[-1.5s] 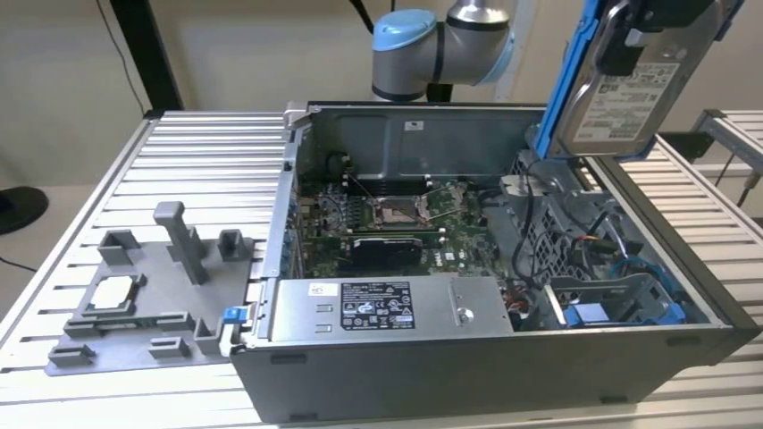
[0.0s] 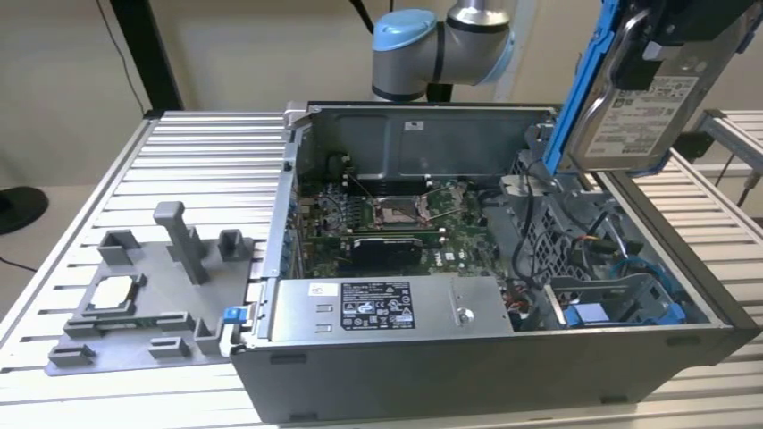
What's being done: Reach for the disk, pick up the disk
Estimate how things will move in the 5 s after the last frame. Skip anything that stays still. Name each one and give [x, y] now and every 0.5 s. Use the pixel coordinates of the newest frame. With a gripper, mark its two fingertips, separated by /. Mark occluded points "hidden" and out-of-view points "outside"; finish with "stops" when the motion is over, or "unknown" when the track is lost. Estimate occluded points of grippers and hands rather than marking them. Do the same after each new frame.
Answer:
hard disk in blue caddy: [647, 80] [654, 85] [660, 90] [666, 94] [675, 99] [683, 104] [692, 109] [700, 115] [713, 123] [722, 130] [725, 133]
black robot gripper: [631, 87]/[622, 73] [637, 92]/[628, 78] [643, 97]/[634, 83] [649, 102]/[640, 88] [659, 108]/[650, 93] [670, 113]/[661, 98] [681, 119]/[671, 104] [692, 124]/[681, 109] [705, 131]/[694, 116] [716, 140]/[704, 124] [719, 143]/[707, 128]

